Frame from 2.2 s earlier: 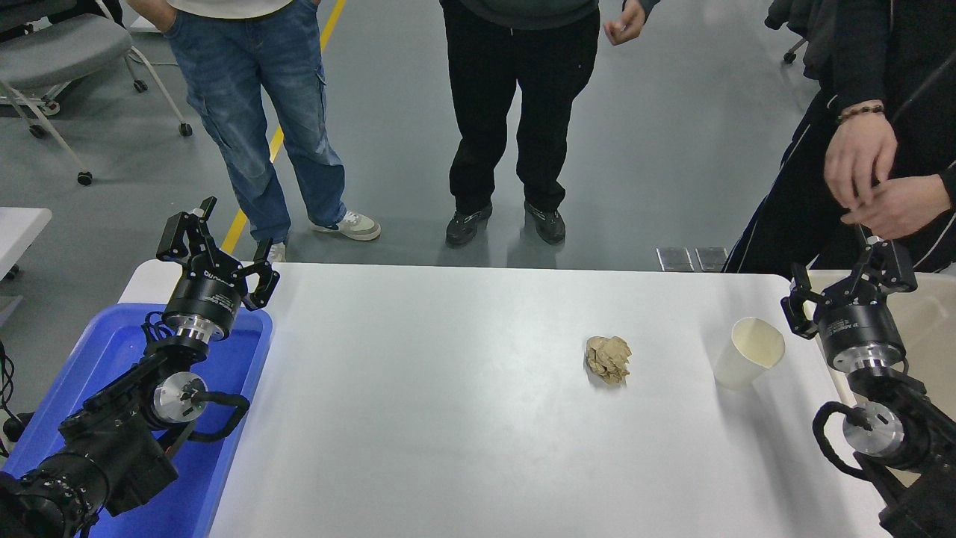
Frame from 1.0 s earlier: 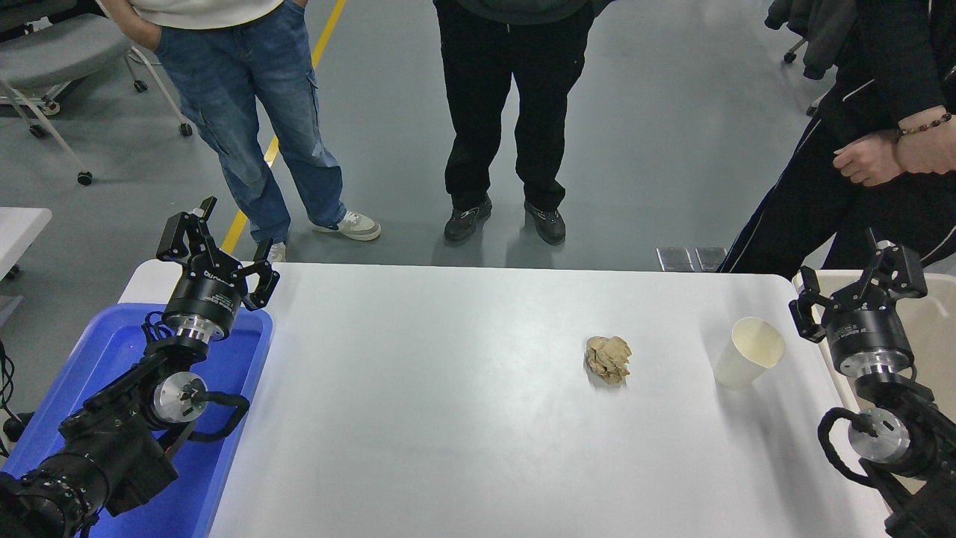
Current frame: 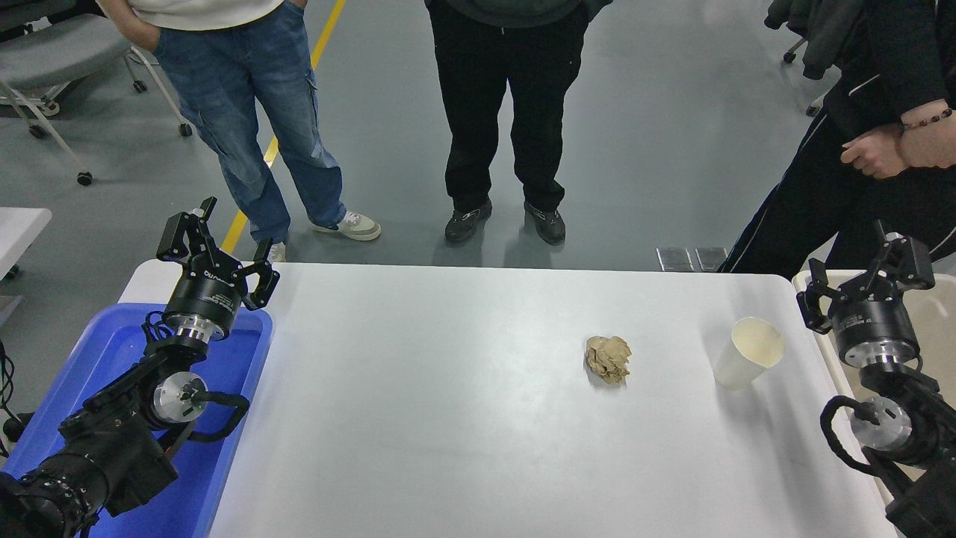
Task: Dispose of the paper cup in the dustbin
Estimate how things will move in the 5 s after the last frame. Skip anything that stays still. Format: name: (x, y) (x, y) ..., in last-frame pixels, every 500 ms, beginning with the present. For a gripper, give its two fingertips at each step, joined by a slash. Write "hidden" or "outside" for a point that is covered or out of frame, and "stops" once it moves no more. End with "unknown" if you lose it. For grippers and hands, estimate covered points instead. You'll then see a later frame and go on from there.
white paper cup: (748, 353) (748, 353) (748, 353) (748, 353) (748, 353) (748, 353) (748, 353) (752, 354) (758, 349) (775, 328) (820, 257)
robot's right gripper: (885, 219)/(822, 253) (908, 165)/(868, 215) (820, 183)/(838, 224) (791, 280)/(841, 286) (768, 310)/(820, 306) (761, 326)/(812, 324) (754, 339)/(792, 337) (771, 351)/(771, 351) (772, 357)/(772, 357) (784, 332)/(784, 332) (823, 272)/(823, 272)

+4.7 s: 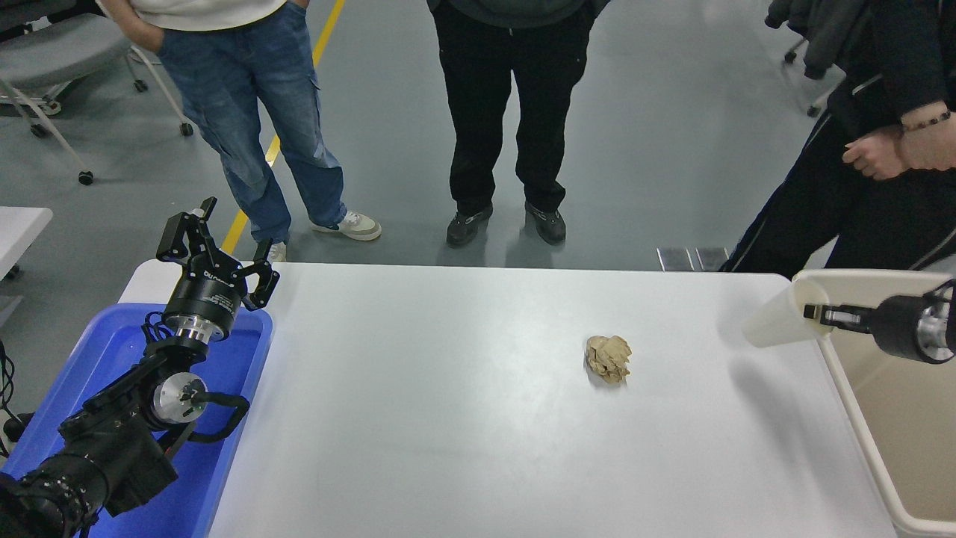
white paper cup: (789, 314) (837, 225) (876, 182) (928, 187) hidden hidden hidden (933, 410) (877, 471) (885, 490) (887, 495)
robot's right gripper: (797, 319)/(797, 319) (850, 231)/(850, 231) (895, 181)/(895, 181) outside outside outside outside outside outside (937, 257)/outside (906, 107)/(878, 172)

